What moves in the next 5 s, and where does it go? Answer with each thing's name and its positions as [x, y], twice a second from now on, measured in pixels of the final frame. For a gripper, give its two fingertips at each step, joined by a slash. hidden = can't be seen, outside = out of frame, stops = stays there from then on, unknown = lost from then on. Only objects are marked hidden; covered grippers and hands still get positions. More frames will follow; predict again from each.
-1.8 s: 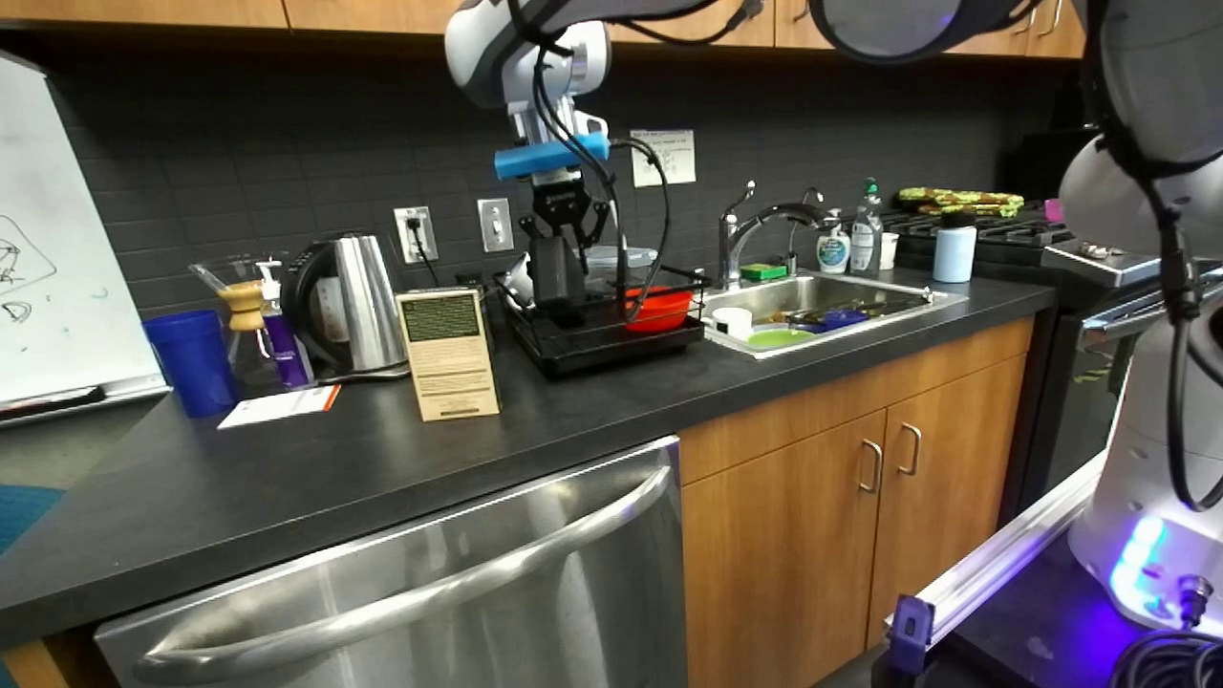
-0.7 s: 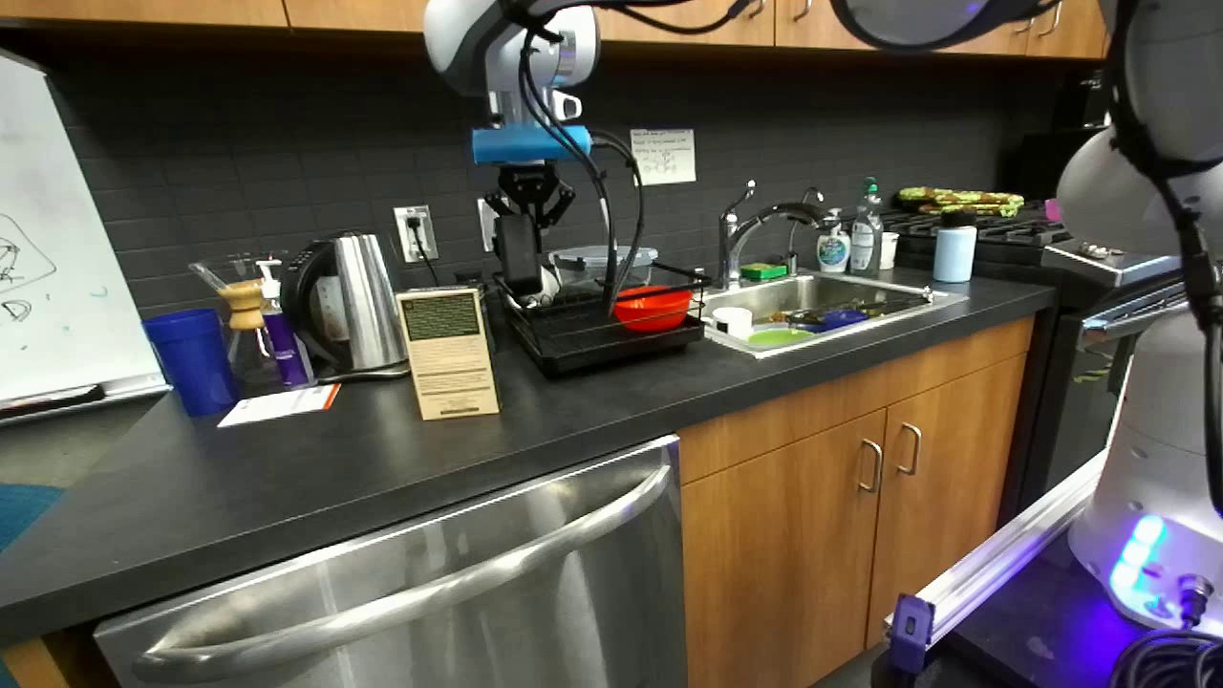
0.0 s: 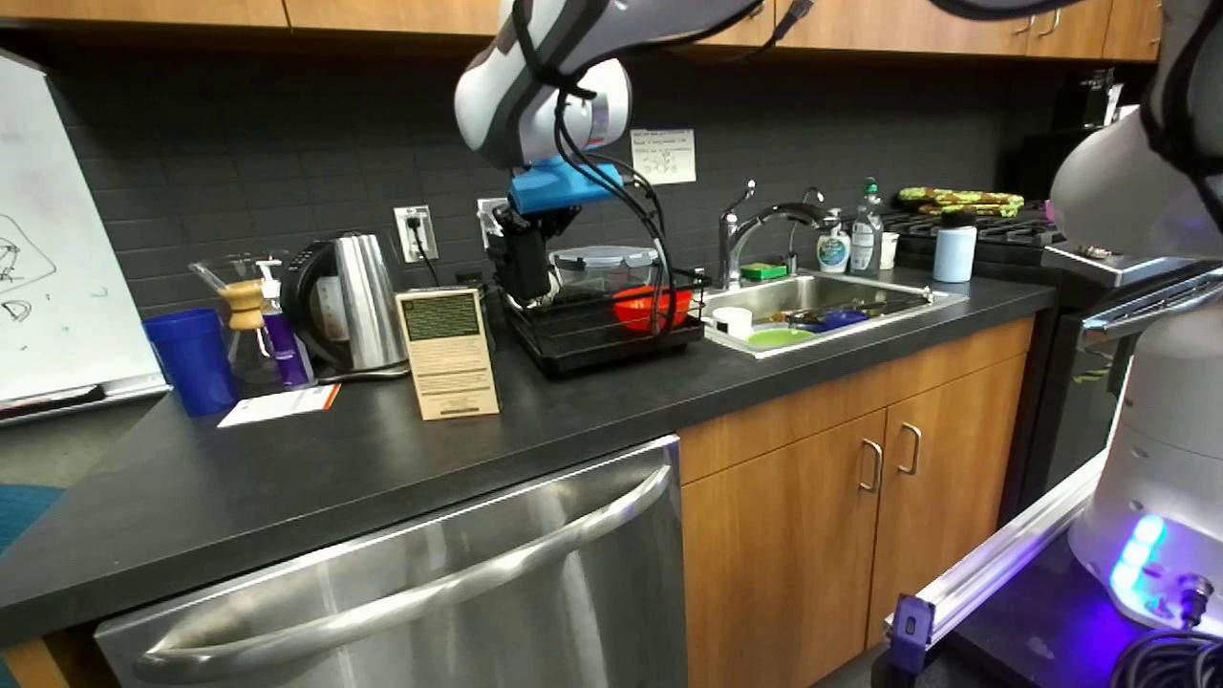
black utensil holder with white utensils: [522, 264] [531, 271] [533, 268] [534, 262] [534, 256] [536, 250] [545, 267] [540, 277] [537, 284] [536, 291] [535, 298]
gripper: [539, 257]/[538, 257] [550, 261]/[549, 262] [553, 257]/[552, 257] [548, 259]/[546, 259] [545, 258]/[543, 258] [556, 240]/[555, 240] [565, 253]/[564, 254] [560, 269]/[558, 269] [552, 277]/[551, 277] [553, 290]/[552, 290] [554, 290]/[553, 290]

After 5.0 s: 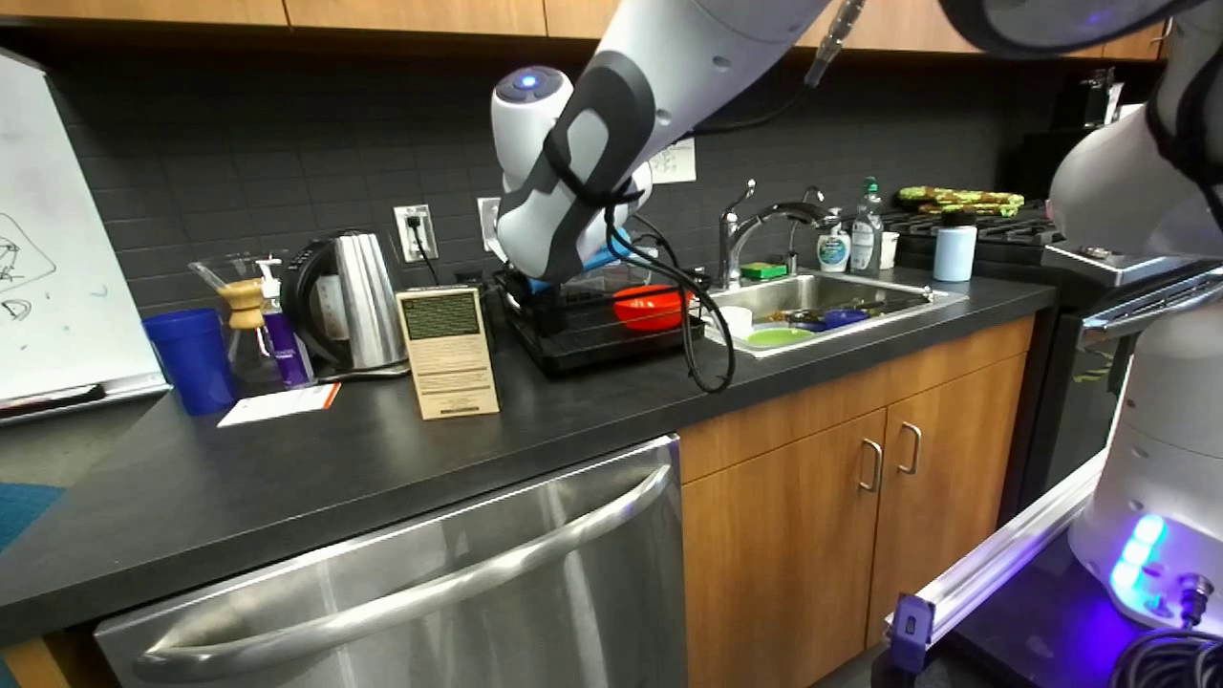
gripper: [554, 290]/[553, 290] [554, 286]/[553, 286] [559, 292]/[557, 293] [560, 291]/[559, 291] [563, 288]/[562, 289] [566, 287]/[564, 289] [584, 275]/[563, 292] [600, 262]/[565, 293] [602, 261]/[567, 291] [599, 261]/[563, 290] [597, 242]/[559, 270]

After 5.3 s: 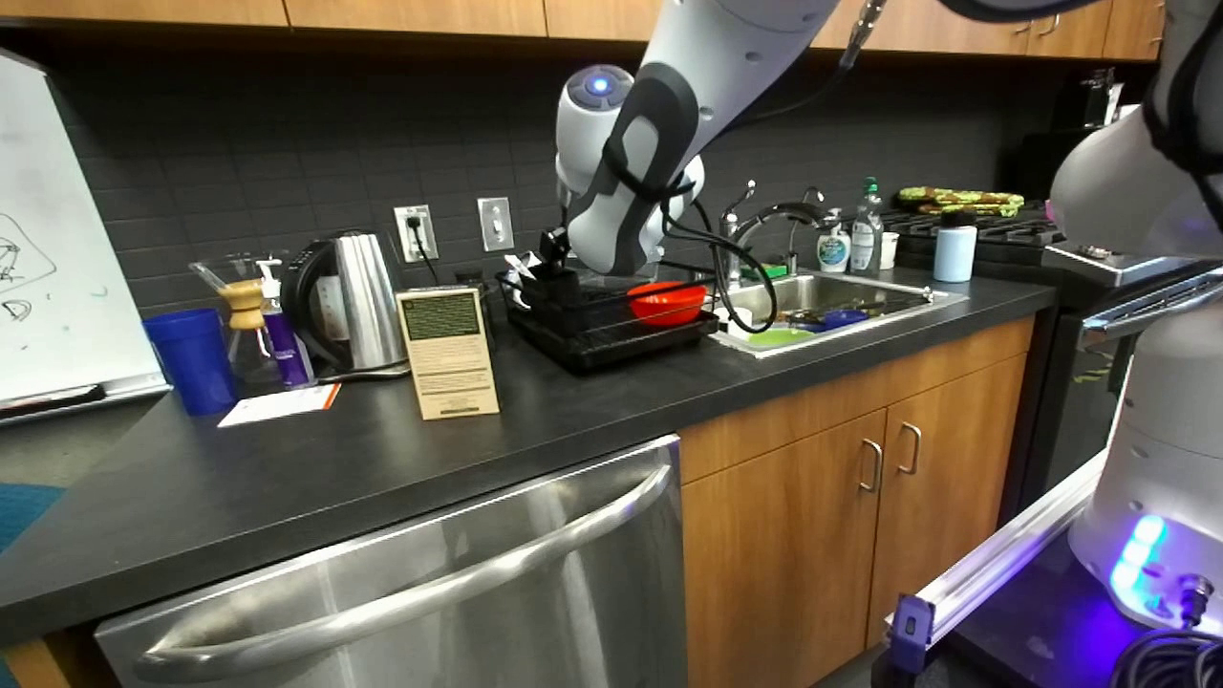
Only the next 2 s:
gripper: [600, 235]/[560, 262] [615, 208]/[574, 234] [667, 187]/[628, 219] [735, 192]/[695, 222] [780, 144]/[733, 169]

